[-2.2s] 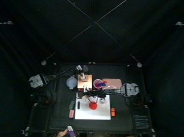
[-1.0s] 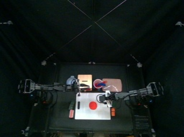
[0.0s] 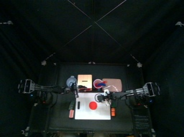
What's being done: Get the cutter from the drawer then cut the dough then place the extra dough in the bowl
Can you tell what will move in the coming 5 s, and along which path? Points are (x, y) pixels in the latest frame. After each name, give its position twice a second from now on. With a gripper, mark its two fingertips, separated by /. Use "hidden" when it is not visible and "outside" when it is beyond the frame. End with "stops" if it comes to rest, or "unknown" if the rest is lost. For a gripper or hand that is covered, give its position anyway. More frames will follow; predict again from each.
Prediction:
robot's left gripper: (85, 87)/(86, 91) (85, 87)/(85, 91) (84, 87)/(85, 91) (84, 87)/(85, 91) (84, 87)/(84, 91) (84, 86)/(84, 91) (84, 87)/(84, 91) (84, 87)/(84, 91) (84, 87)/(85, 91) (85, 92)/(85, 96) (87, 98)/(87, 103)
robot's right gripper: (102, 100)/(101, 98) (95, 105)/(95, 102) (93, 106)/(92, 103) (93, 104)/(93, 101) (93, 105)/(93, 102) (93, 106)/(93, 103) (93, 106)/(92, 104) (92, 108)/(92, 104) (92, 110)/(91, 104) (97, 109)/(95, 103) (98, 109)/(96, 103)

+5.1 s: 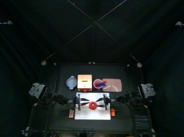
robot's left gripper: (88, 100)/(88, 105) (90, 101)/(90, 108) (91, 102)/(91, 108) (91, 102)/(91, 107) (91, 102)/(91, 107) (91, 102)/(91, 107) (91, 102)/(91, 106) (91, 103)/(91, 107) (92, 103)/(91, 107) (92, 104)/(92, 108) (92, 103)/(92, 109)
robot's right gripper: (97, 108)/(96, 103) (97, 109)/(95, 103) (95, 110)/(94, 104) (95, 109)/(94, 104) (95, 109)/(94, 103) (94, 108)/(94, 106) stops

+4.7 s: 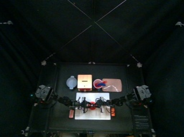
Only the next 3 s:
robot's left gripper: (92, 104)/(92, 108) (93, 103)/(92, 109) (92, 102)/(92, 108) (88, 104)/(88, 109) (88, 104)/(88, 108) (89, 103)/(89, 107) (89, 103)/(89, 107)
robot's right gripper: (96, 109)/(95, 107) (96, 110)/(95, 106) (95, 111)/(94, 106) (93, 110)/(93, 105) (93, 108)/(92, 104) stops

